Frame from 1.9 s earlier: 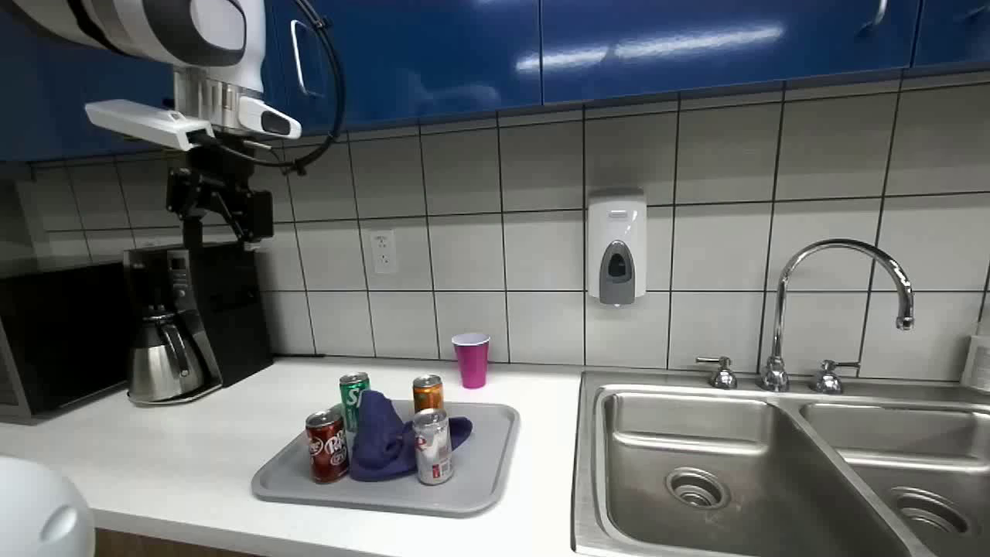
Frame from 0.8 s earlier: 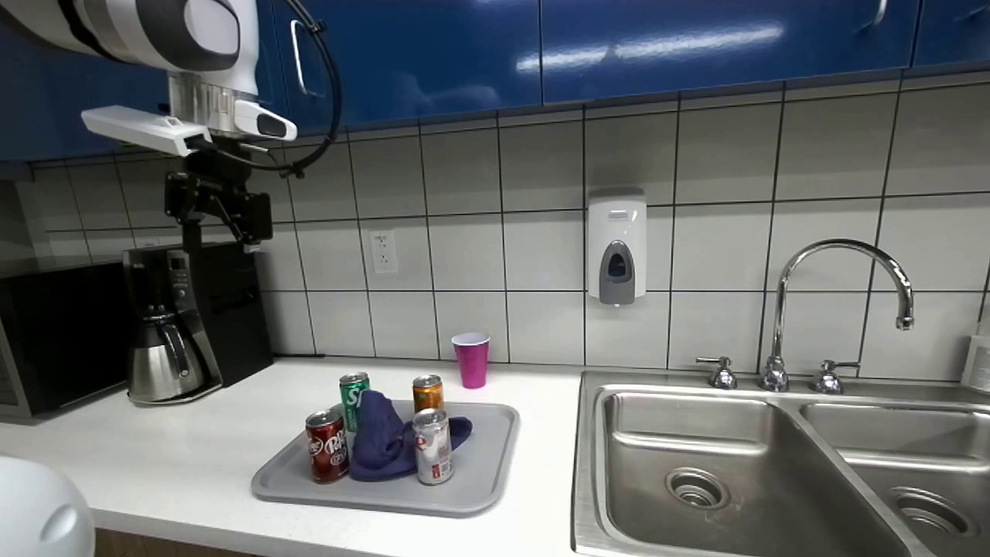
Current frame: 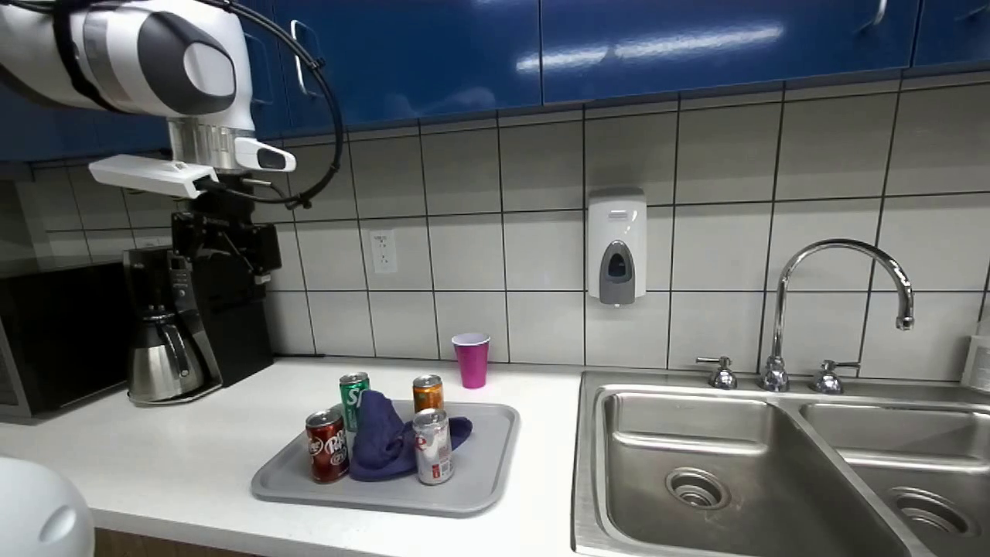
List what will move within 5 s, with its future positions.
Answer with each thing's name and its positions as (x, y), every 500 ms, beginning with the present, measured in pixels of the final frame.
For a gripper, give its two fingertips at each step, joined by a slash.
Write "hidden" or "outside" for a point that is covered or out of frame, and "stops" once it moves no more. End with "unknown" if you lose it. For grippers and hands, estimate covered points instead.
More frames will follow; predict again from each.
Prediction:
gripper: (260, 298)/(207, 288) (281, 320)/(231, 311) (309, 341)/(261, 333) (324, 362)/(277, 357) (333, 380)/(287, 377) (340, 398)/(294, 395) (341, 415)/(296, 411) (342, 427)/(298, 423) (346, 431)/(304, 427) (341, 436)/(310, 434) (337, 433)/(309, 431)

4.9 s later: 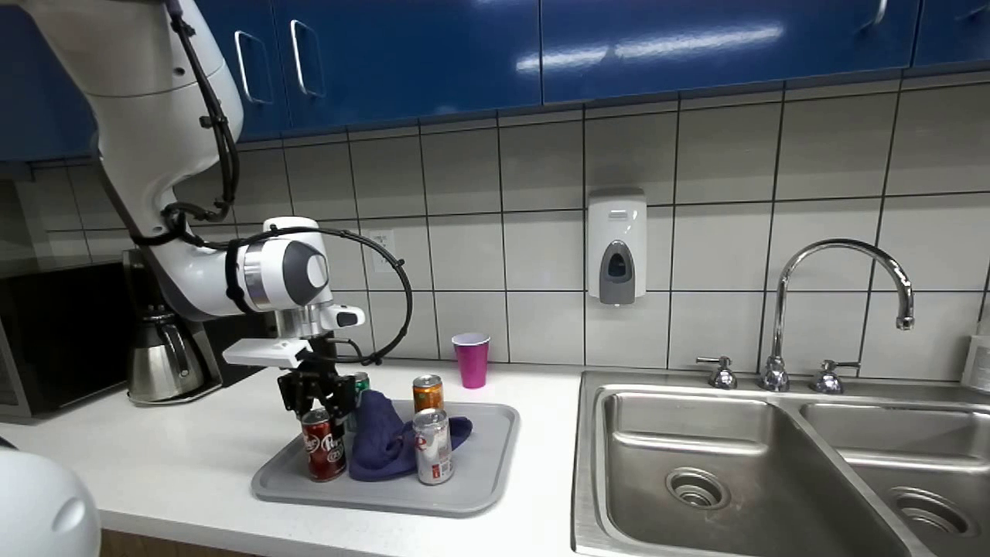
dark red Dr Pepper can: (323, 446) (310, 420) (271, 412) (235, 413) (223, 422) (223, 434) (222, 442) stops
gripper: (339, 436)/(311, 434) (326, 412)/(298, 410) (292, 400)/(264, 398) (249, 405)/(220, 402) (238, 411)/(210, 409) (237, 425)/(210, 423) (236, 432)/(210, 430) (239, 430)/(205, 426) (241, 412)/(205, 406) (243, 389)/(206, 381) (254, 364)/(218, 355)

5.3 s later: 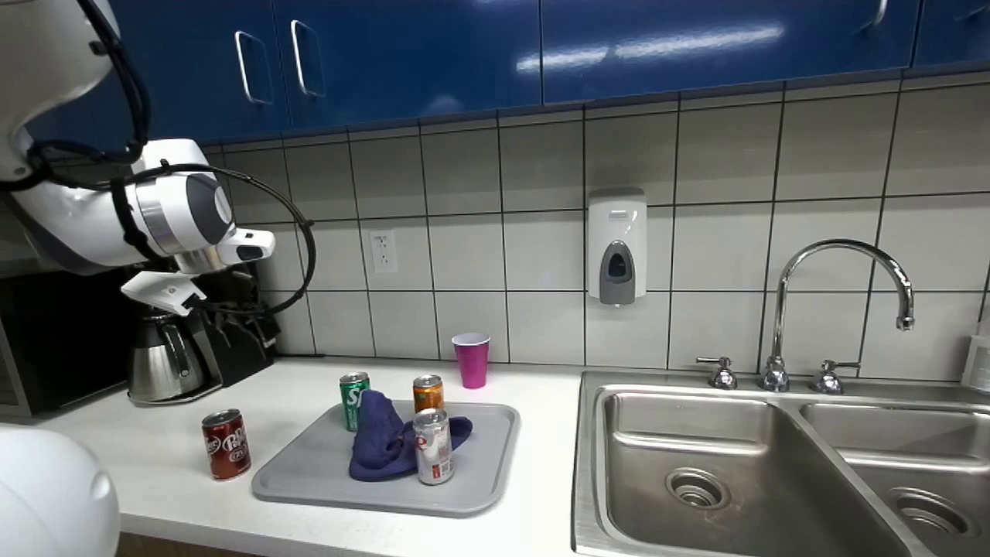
gripper: (272, 354)/(237, 345) (303, 351)/(268, 341) (324, 355)/(289, 344) (336, 358)/(301, 348) (347, 366)/(314, 356) (353, 372)/(321, 362) (357, 381)/(326, 372) (362, 389)/(332, 380) (369, 392)/(340, 383) (369, 395)/(349, 389) (367, 394)/(347, 388)

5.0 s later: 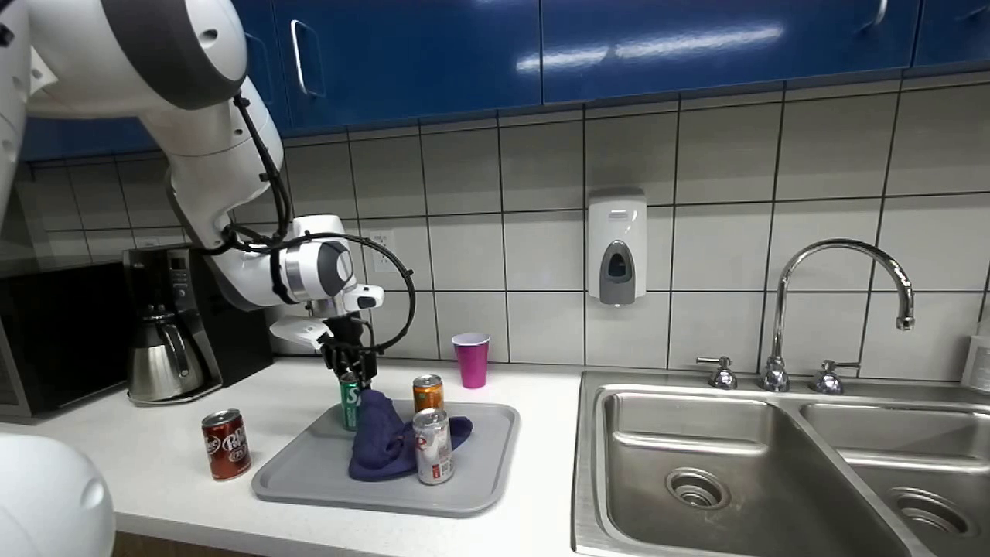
green Sprite can: (357, 401) (346, 386) (325, 382) (305, 380) (289, 383) (285, 390) (286, 399) (286, 408) stops
gripper: (367, 394)/(347, 388) (359, 381)/(339, 376) (339, 373)/(318, 368) (316, 373)/(294, 369) (300, 375)/(276, 371) (297, 380)/(272, 377) (299, 389)/(274, 387) (304, 390)/(269, 388) (306, 387)/(268, 384) (307, 370)/(269, 367) (315, 354)/(278, 350)

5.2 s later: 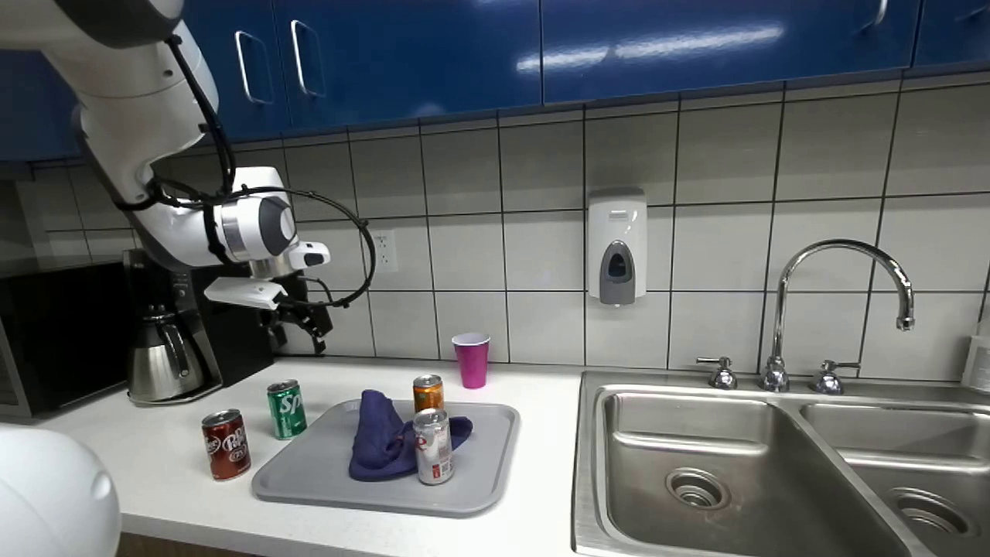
gripper: (321, 350)/(284, 345) (333, 344)/(296, 339) (356, 346)/(320, 340) (388, 349)/(352, 343) (417, 349)/(382, 343) (425, 356)/(392, 350) (428, 367)/(396, 360) (432, 374)/(401, 367) (437, 378)/(406, 370) (440, 381)/(410, 374) (442, 386)/(413, 380)

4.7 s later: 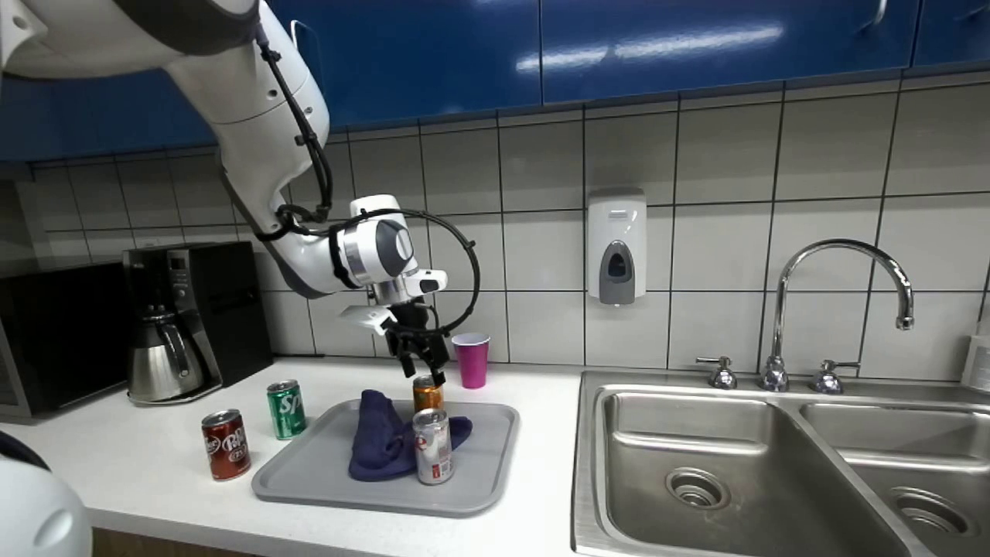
orange soda can: (428, 404) (428, 404) (428, 404) (431, 404) (431, 403) (430, 397) (433, 381) (442, 373) (455, 373) (472, 375) (486, 376)
gripper: (441, 383)/(412, 377) (443, 388)/(414, 382) (444, 394)/(415, 388) (445, 399)/(421, 394) (443, 399)/(423, 395) (442, 393)/(423, 389) (444, 376)/(425, 371) (454, 365)/(435, 360) (467, 367)/(448, 362) (484, 369)/(465, 362) (499, 370)/(480, 364)

